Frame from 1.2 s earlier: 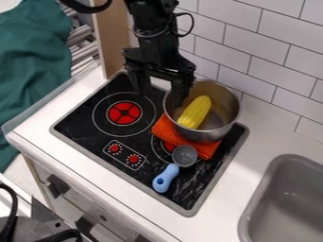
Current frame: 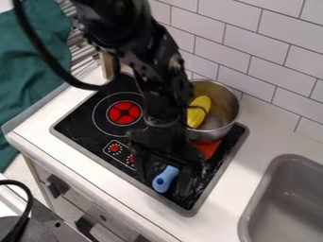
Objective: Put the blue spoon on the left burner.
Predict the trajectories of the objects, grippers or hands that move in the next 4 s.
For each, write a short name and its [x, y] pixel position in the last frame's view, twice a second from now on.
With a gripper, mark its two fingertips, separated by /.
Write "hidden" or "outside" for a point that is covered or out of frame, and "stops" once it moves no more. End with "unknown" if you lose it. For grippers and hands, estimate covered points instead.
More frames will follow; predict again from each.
blue-handled spoon: [175, 168] [175, 168] [175, 168] [159, 173] [125, 169] [142, 131] [153, 100] [144, 92] [130, 92]
black robot gripper: [145, 181]/[182, 195] [144, 188]/[183, 202] [147, 178]/[180, 194] [142, 181]/[161, 190] [108, 179]/[128, 187] [127, 139]/[145, 146] [141, 107]/[156, 113] [132, 98]/[147, 104] [117, 98]/[132, 104]

